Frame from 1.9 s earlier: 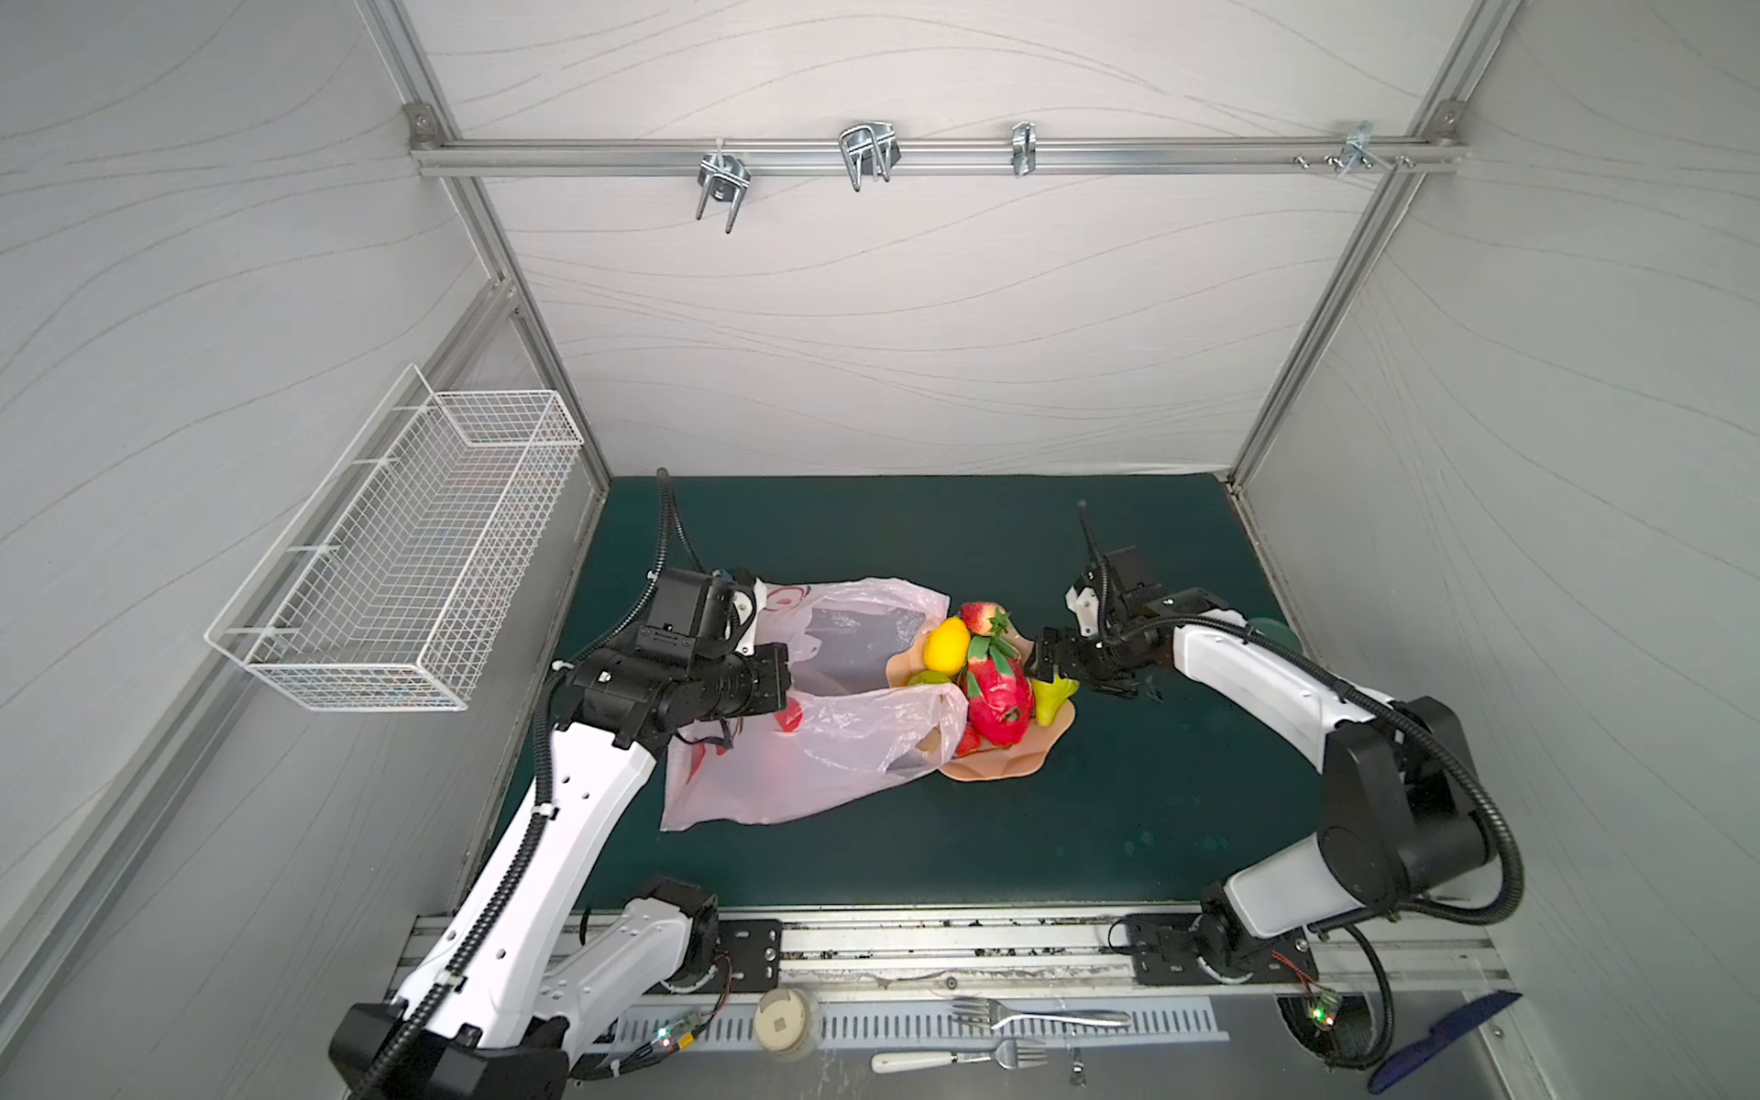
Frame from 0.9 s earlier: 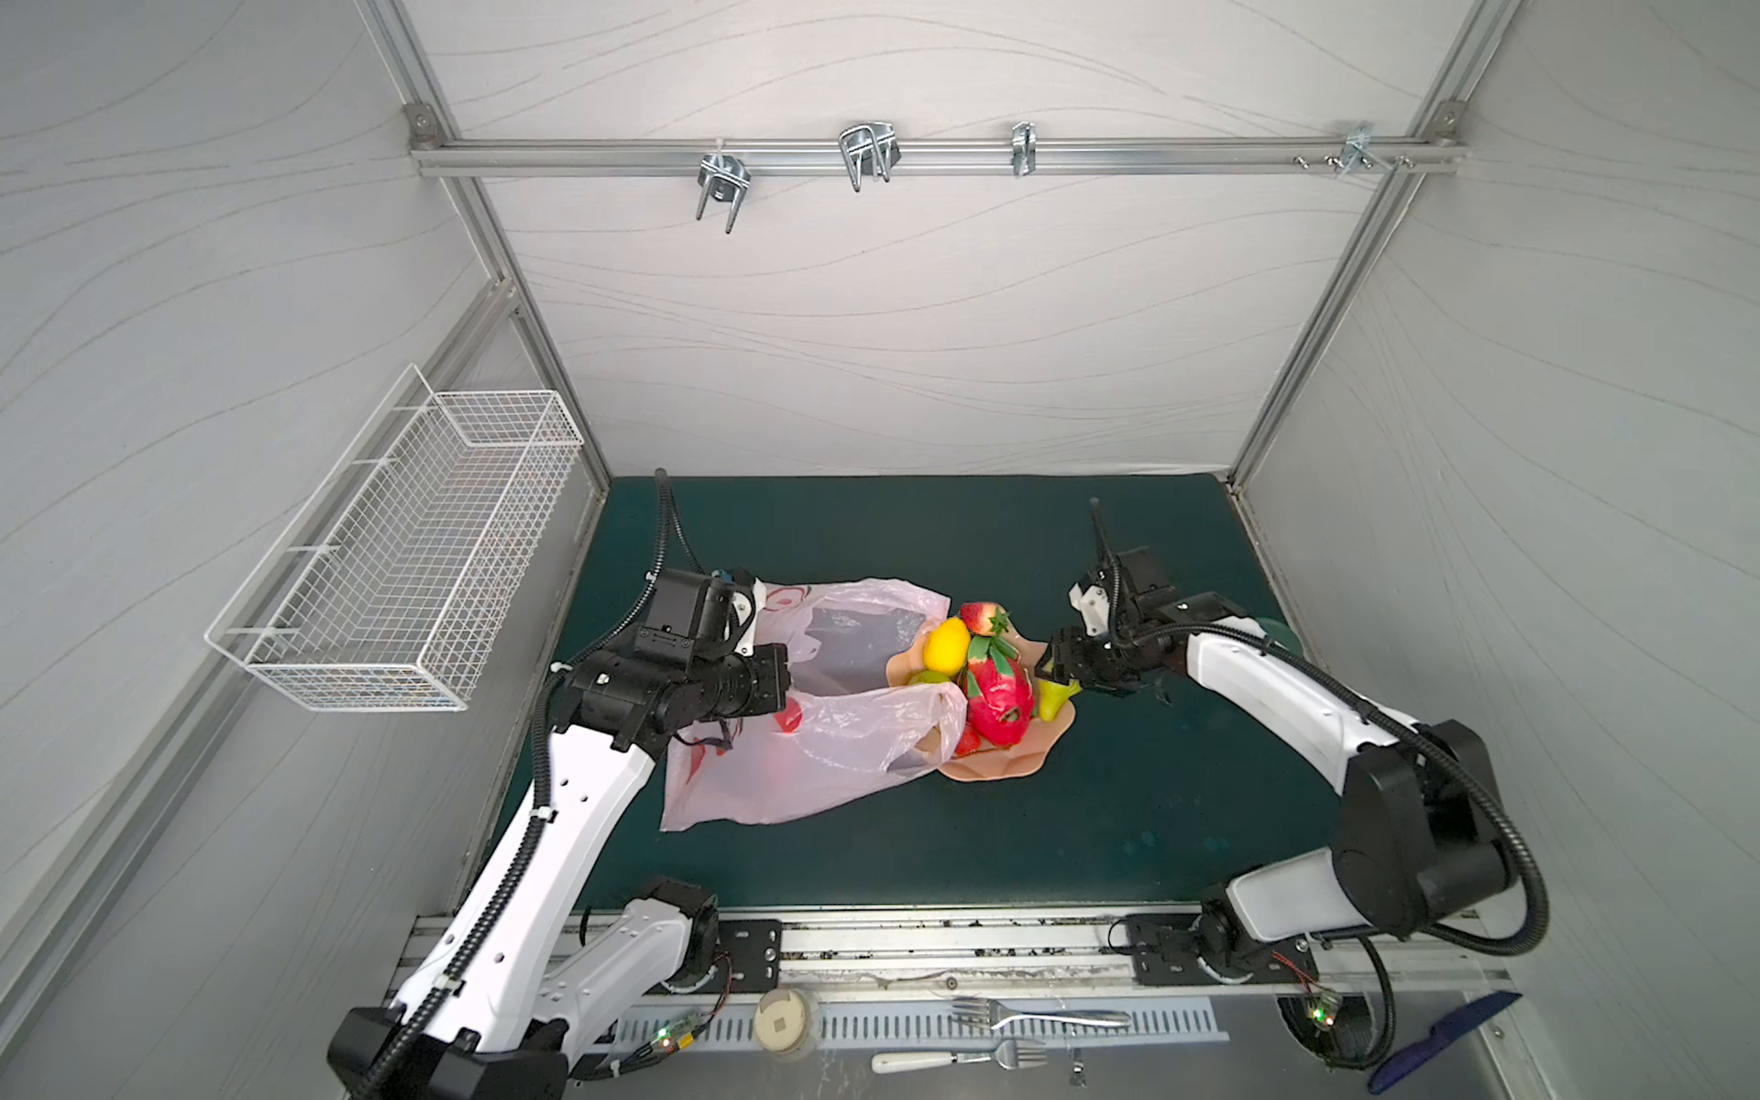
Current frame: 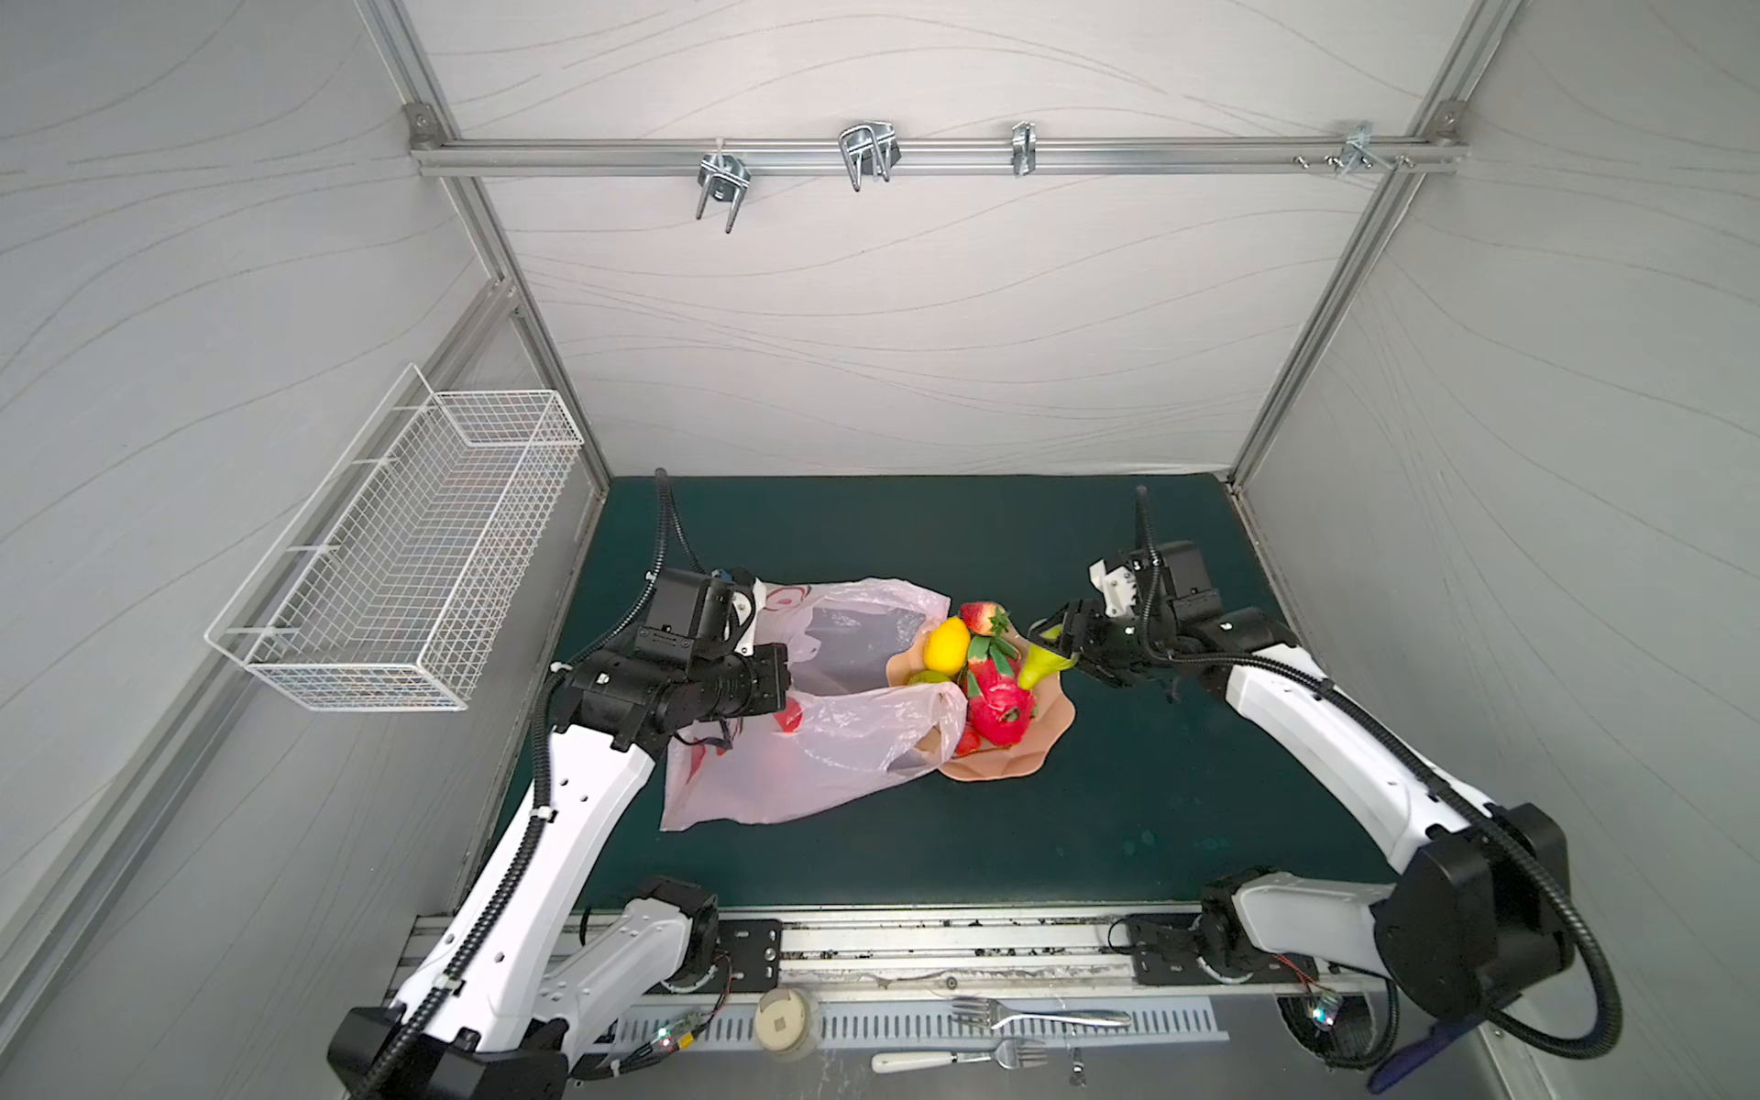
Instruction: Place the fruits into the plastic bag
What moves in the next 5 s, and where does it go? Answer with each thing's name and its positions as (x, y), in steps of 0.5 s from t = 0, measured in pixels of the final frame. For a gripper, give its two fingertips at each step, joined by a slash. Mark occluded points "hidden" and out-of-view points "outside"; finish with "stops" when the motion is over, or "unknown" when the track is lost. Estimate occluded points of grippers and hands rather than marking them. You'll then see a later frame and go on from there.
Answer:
yellow-green pear: (1039, 663) (994, 661) (952, 666) (922, 670) (894, 682) (864, 695) hidden hidden hidden hidden hidden
right gripper: (1029, 635)/(1053, 665) (983, 635)/(1012, 665) (939, 643)/(971, 674) (905, 656)/(940, 683) (875, 674)/(913, 694) (839, 688)/(881, 702) (816, 688)/(862, 709) (806, 685)/(850, 712) (810, 685)/(864, 706) (840, 674)/(893, 698) (885, 656)/(932, 691)

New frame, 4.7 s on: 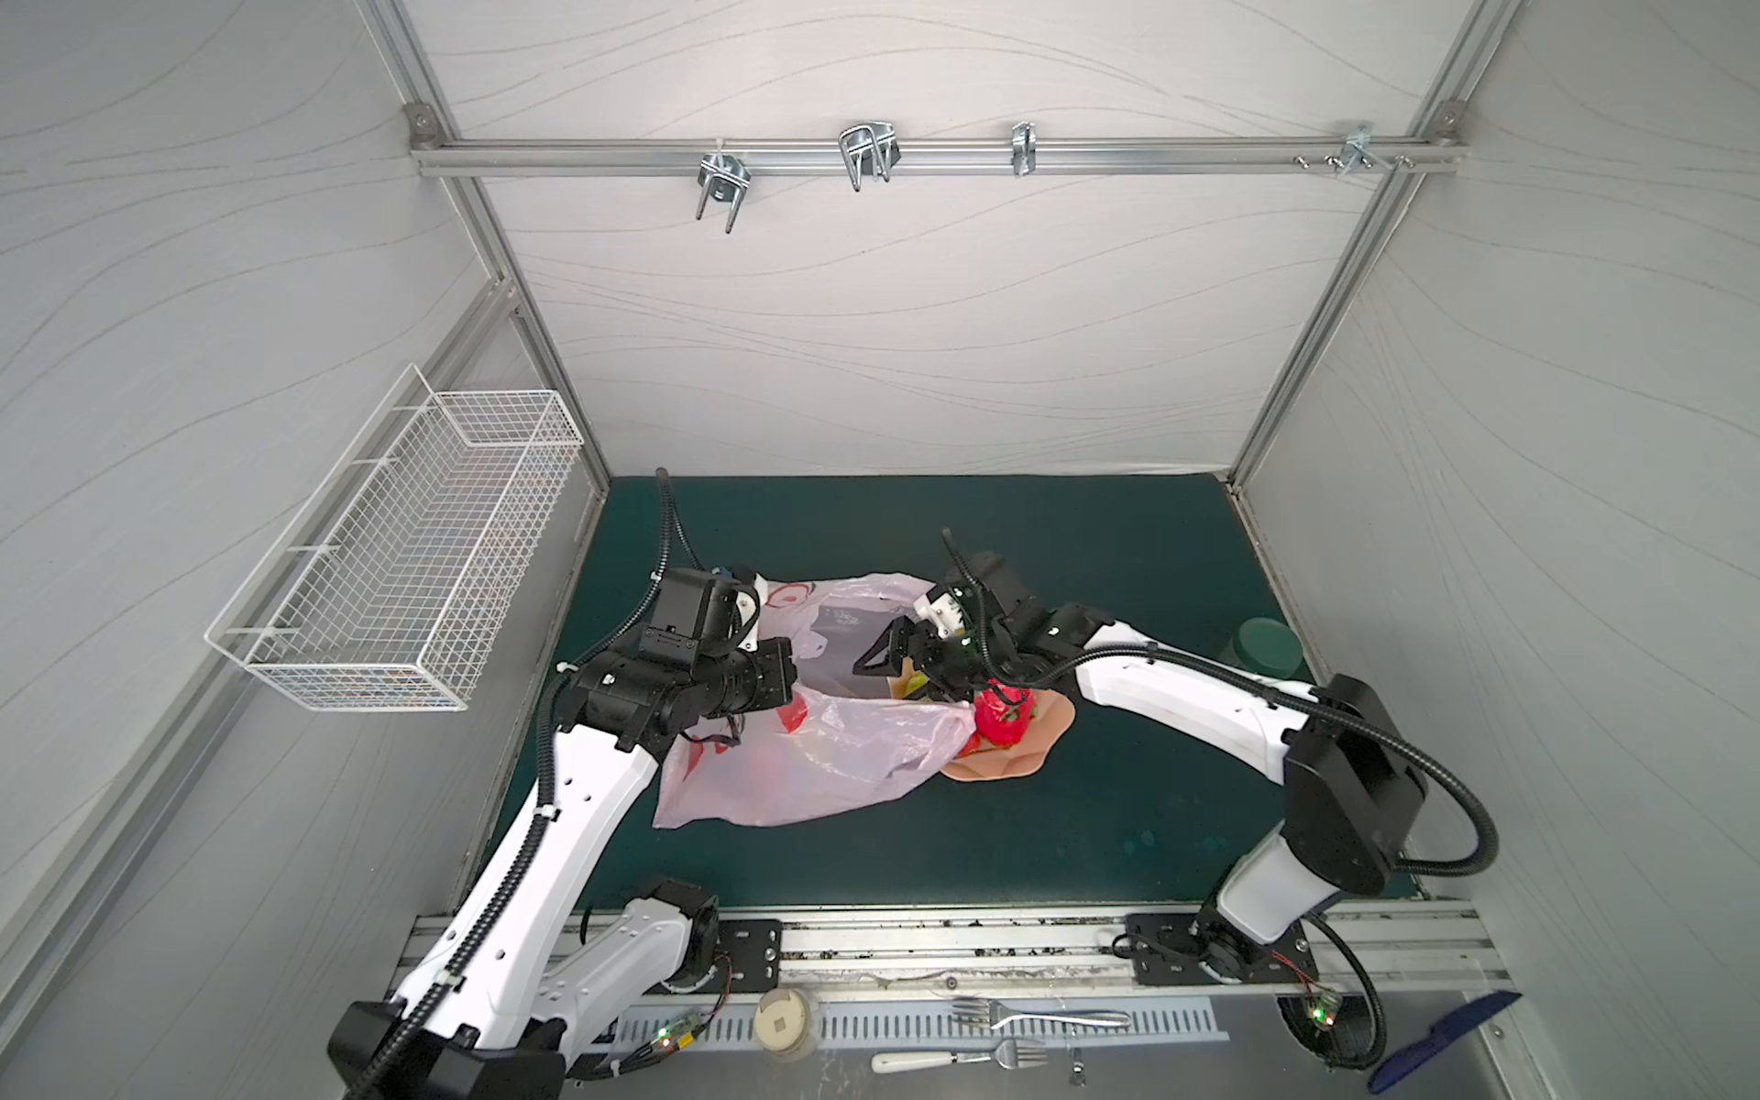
red strawberry: hidden hidden (982, 619) (982, 619) (982, 619) (982, 619) (983, 620) (987, 620) (1001, 628) (1022, 662) (1005, 678)
right gripper: (855, 668)/(905, 696) (900, 652)/(948, 687) (948, 636)/(993, 666) (965, 615)/(1006, 643) (960, 606)/(1000, 629) (960, 605)/(997, 621) (964, 607)/(997, 621) (973, 608)/(1001, 619) (985, 614)/(1016, 626) (1008, 645)/(1039, 662) (990, 656)/(1024, 678)

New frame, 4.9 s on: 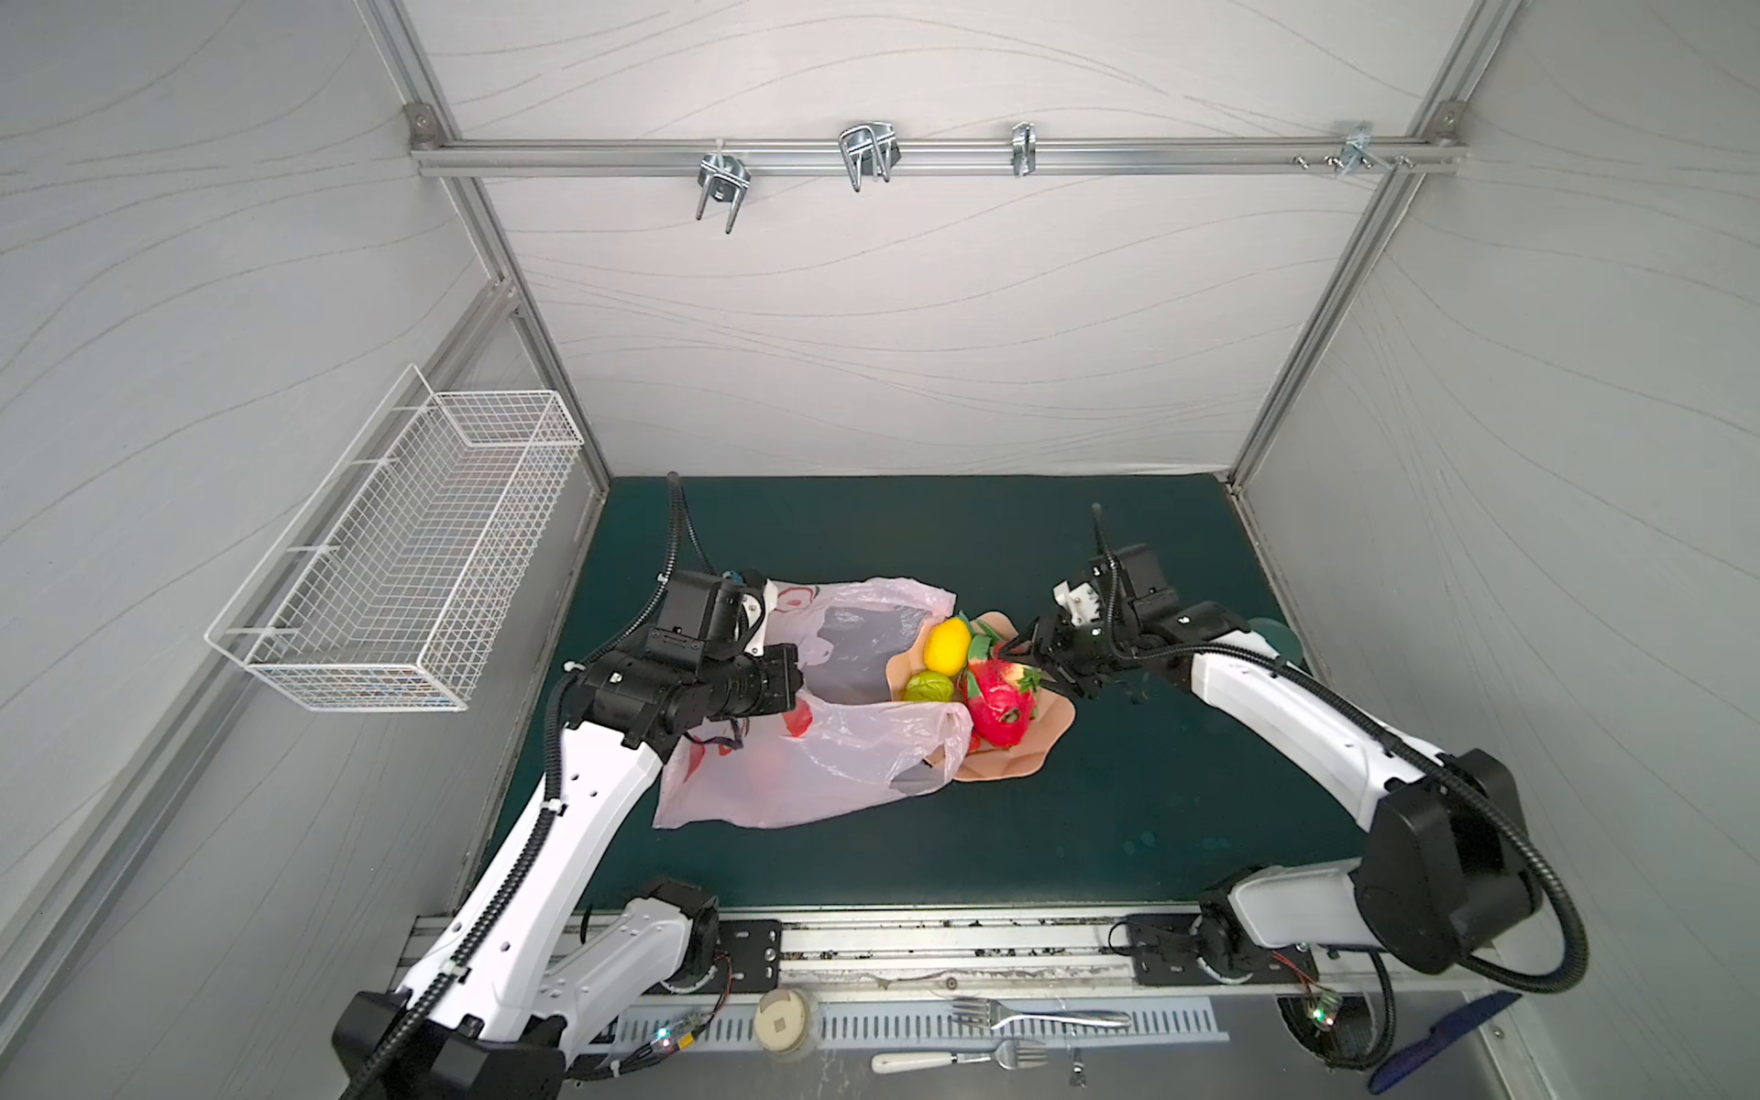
red strawberry: (1015, 676) (941, 685) (885, 698) hidden hidden hidden hidden hidden hidden hidden hidden
right gripper: (1001, 654)/(1034, 676) (921, 663)/(957, 687) (862, 684)/(898, 702) (832, 682)/(868, 703) (803, 679)/(839, 704) (810, 677)/(854, 700) (847, 676)/(901, 693) (897, 659)/(946, 686) (928, 638)/(971, 652) stops

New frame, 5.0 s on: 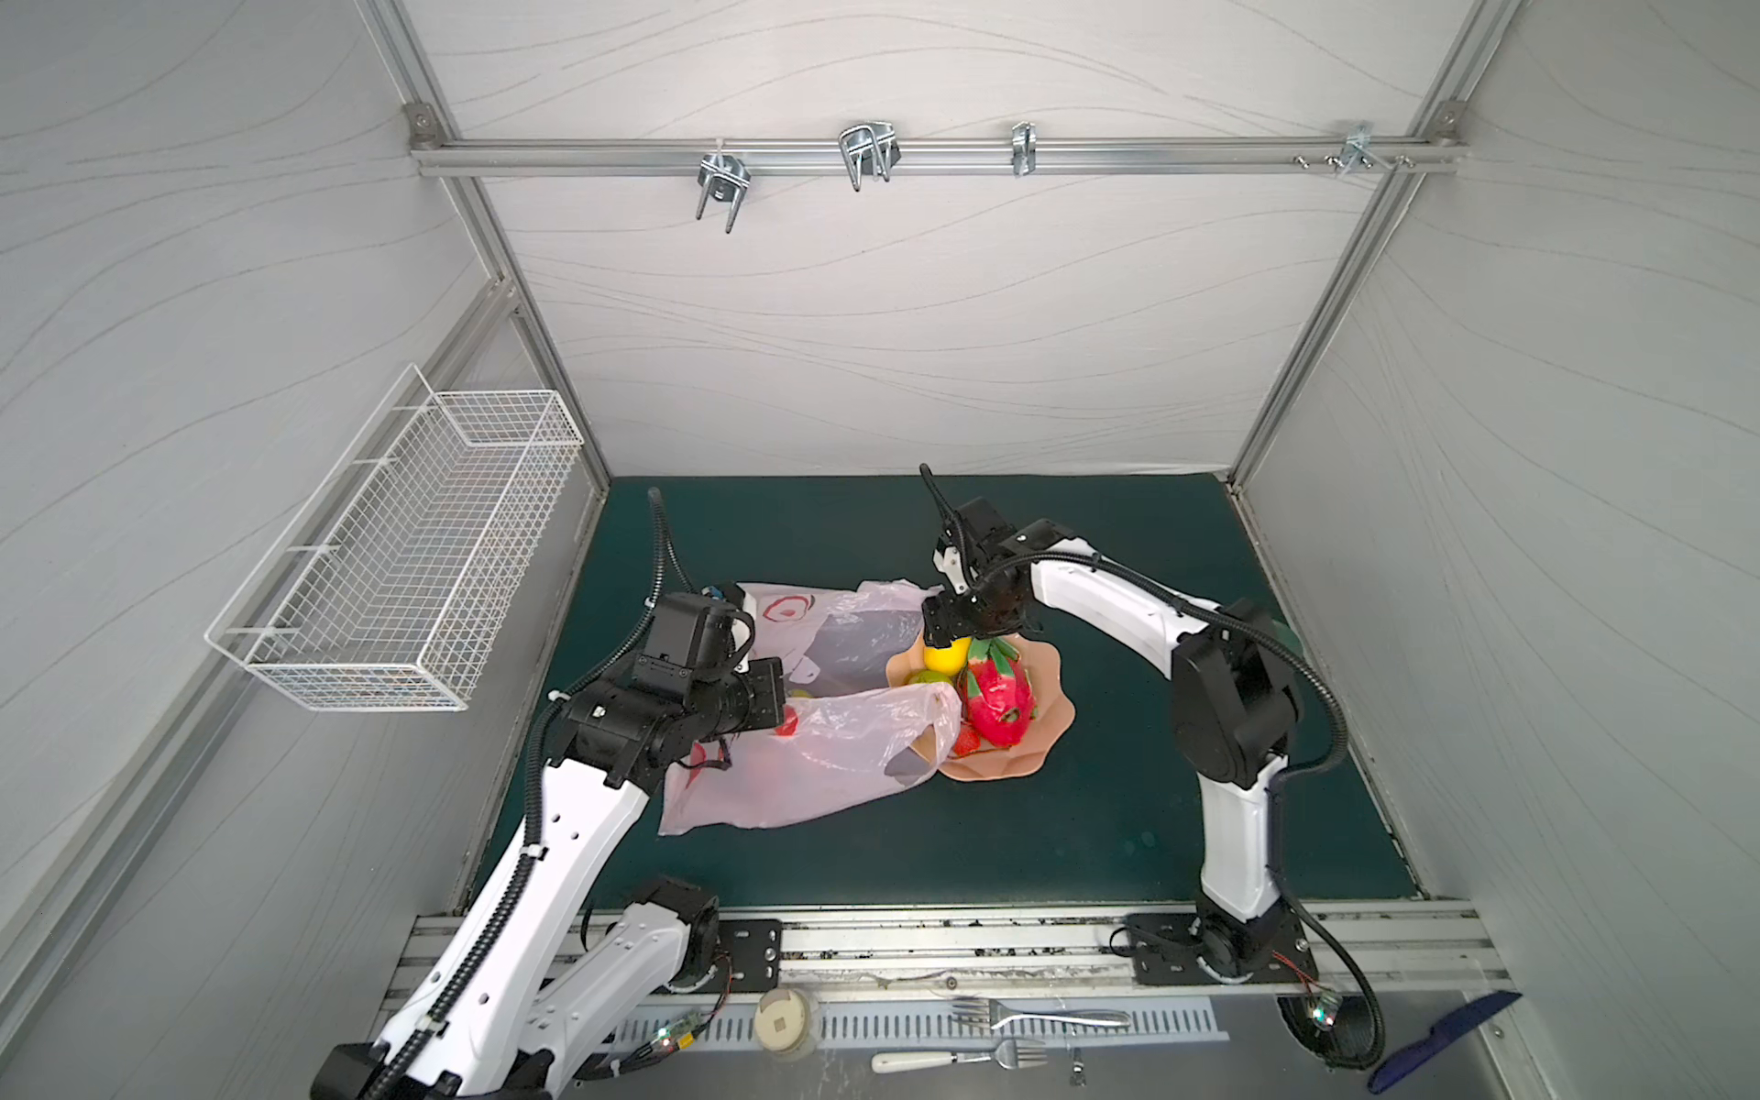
yellow lemon: (946, 649) (943, 652) (945, 652) (954, 656) (974, 667) (978, 669) (931, 677) (877, 693) hidden hidden hidden
right gripper: (924, 641)/(968, 641) (921, 646)/(965, 643) (926, 641)/(967, 642) (939, 640)/(977, 646) (964, 644)/(998, 660) (969, 644)/(1002, 663) (921, 655)/(957, 673) (861, 675)/(900, 693) (836, 680)/(874, 705) (810, 685)/(849, 718) (795, 684)/(844, 717)

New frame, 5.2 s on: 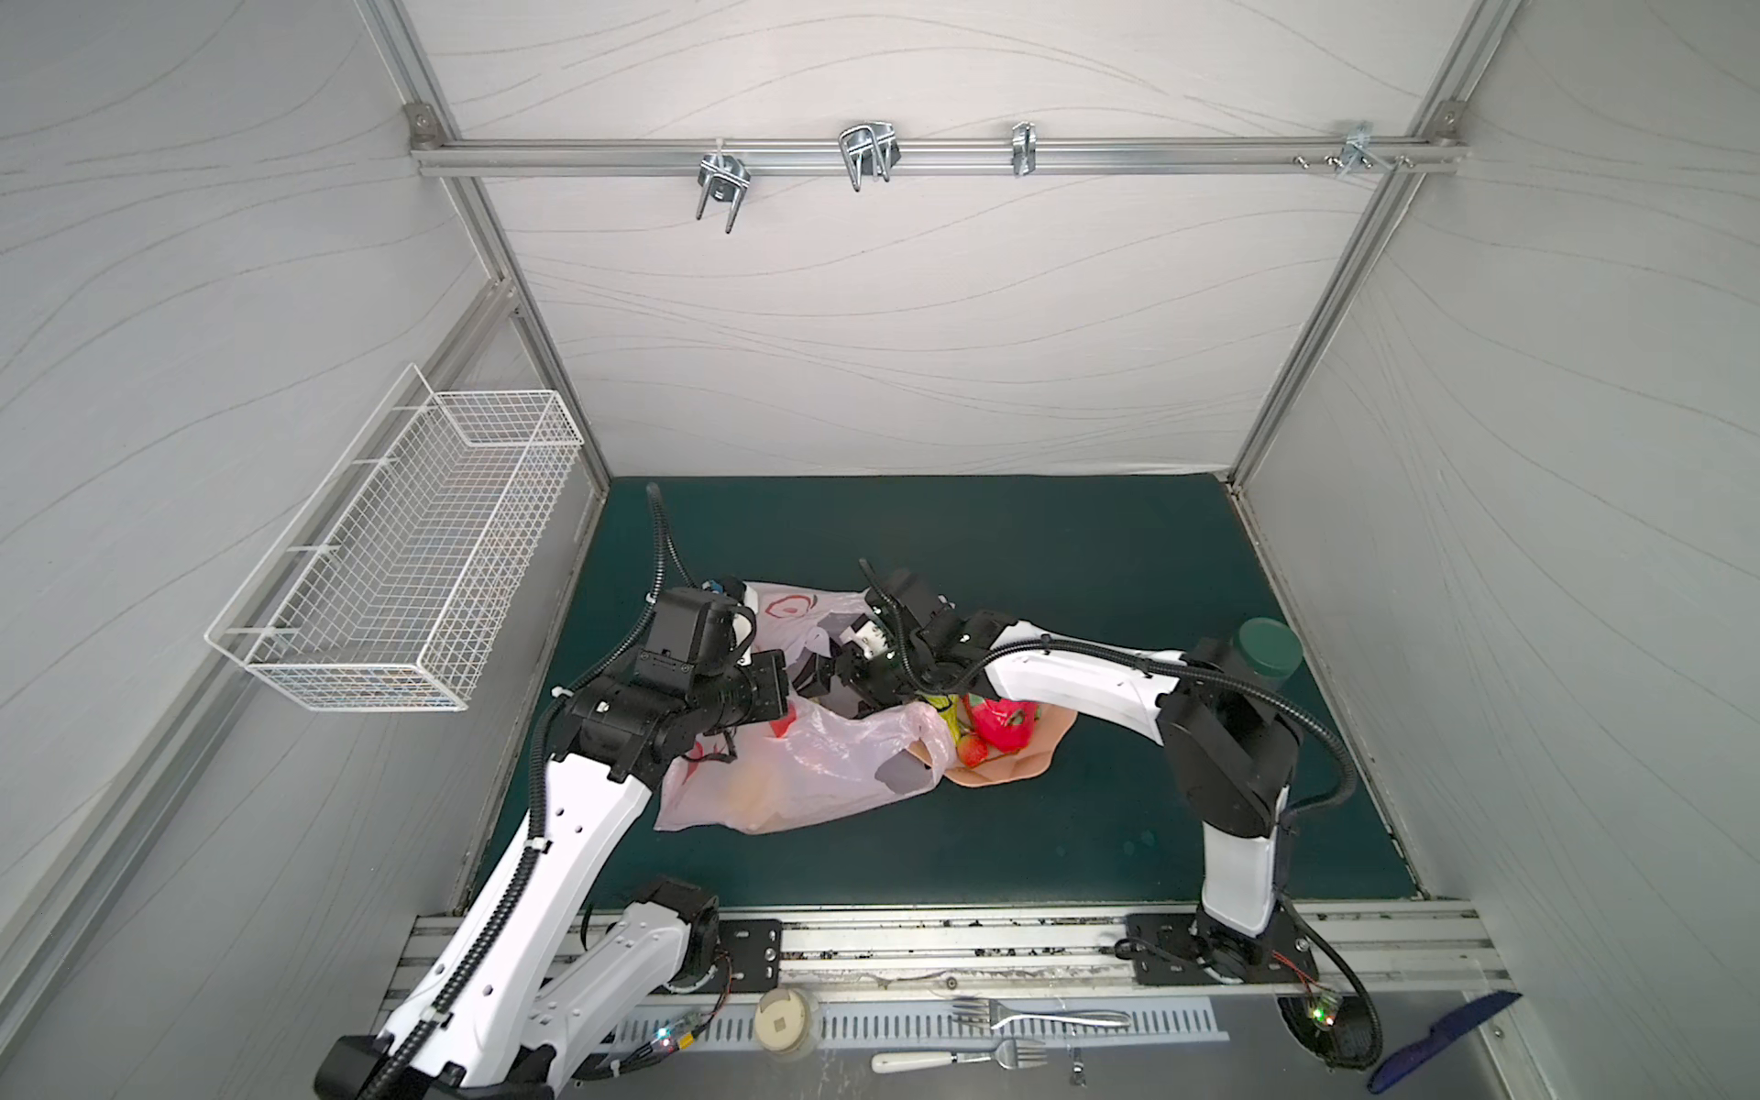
right gripper: (792, 682)/(847, 712) (818, 688)/(876, 703) (849, 682)/(902, 698) (879, 676)/(930, 696) (899, 680)/(952, 698) (899, 695)/(955, 711) (897, 698)/(958, 715) (898, 690)/(959, 709) (898, 692)/(957, 708) (918, 695)/(965, 711) (933, 696)/(972, 711)

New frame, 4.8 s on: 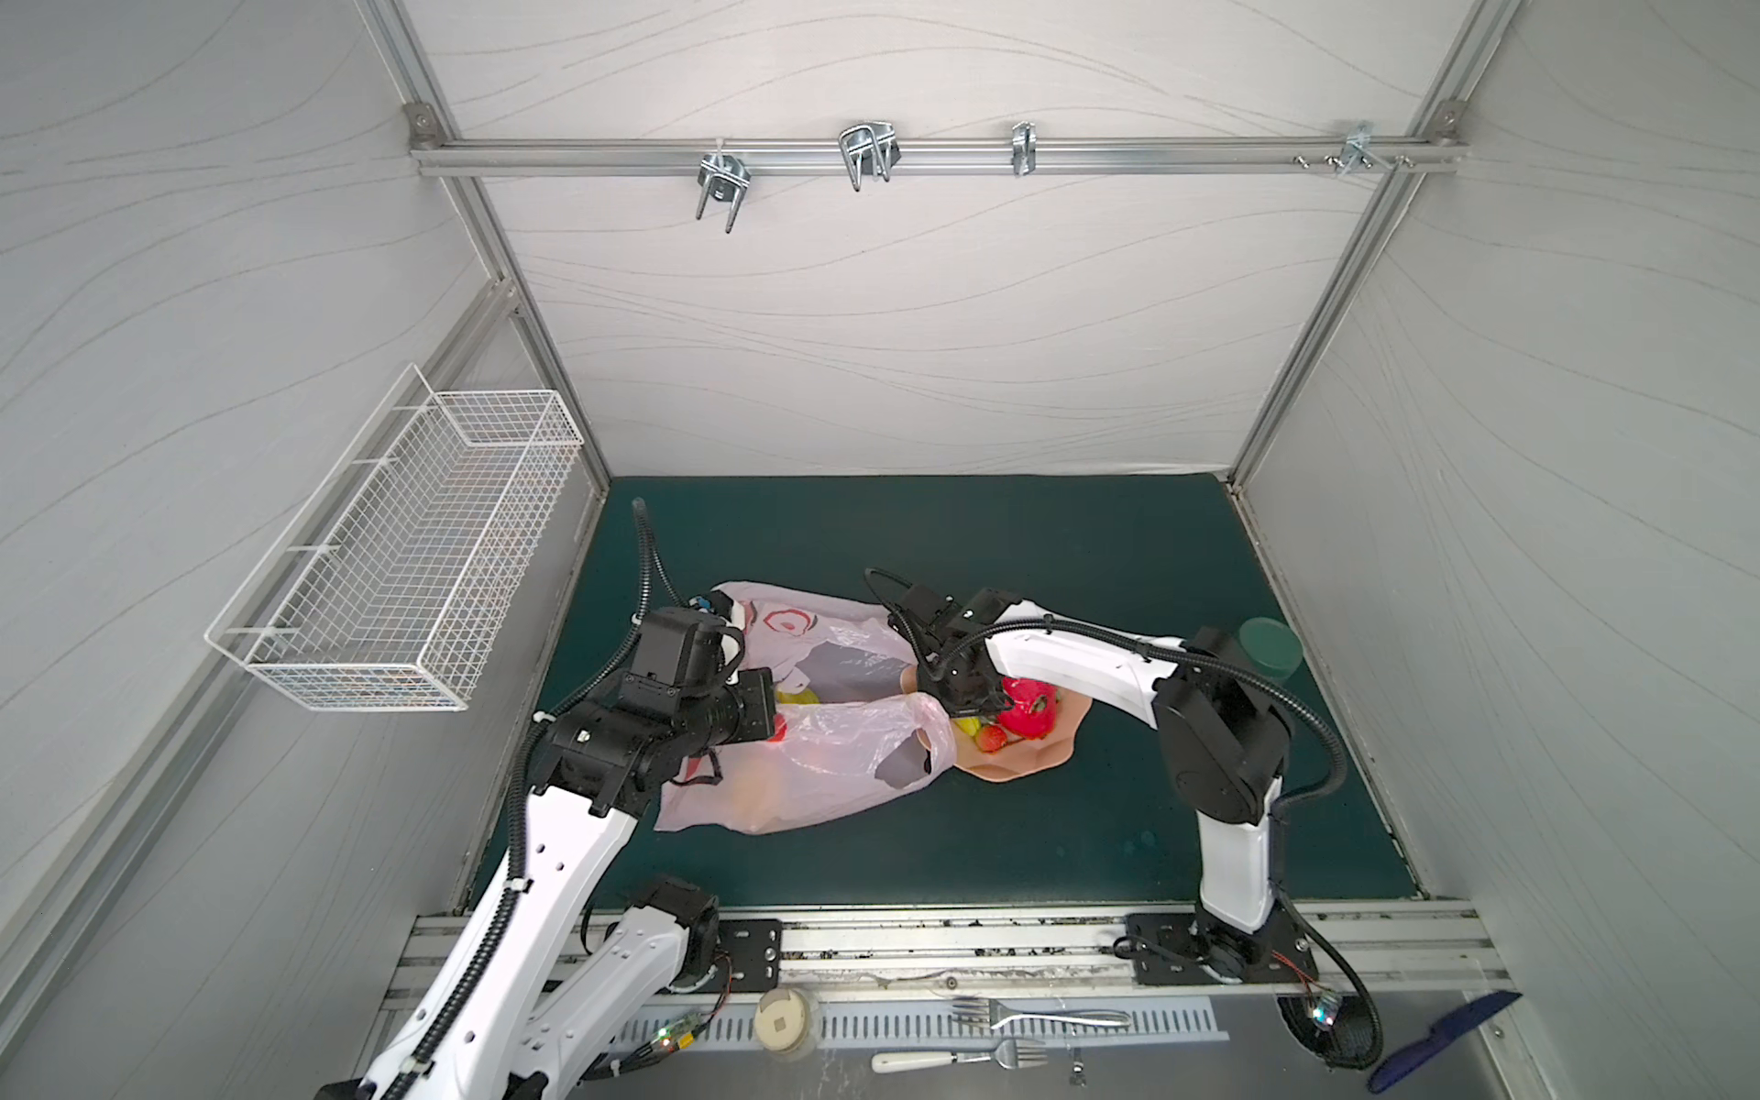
round green fruit: (954, 701) (960, 701) (965, 704) (960, 709) (919, 693) (867, 705) (825, 709) hidden hidden hidden hidden
right gripper: (932, 696)/(971, 712) (935, 696)/(973, 709) (943, 696)/(979, 712) (935, 698)/(968, 726) (899, 698)/(938, 715) (844, 701)/(884, 717) (799, 698)/(838, 717) stops

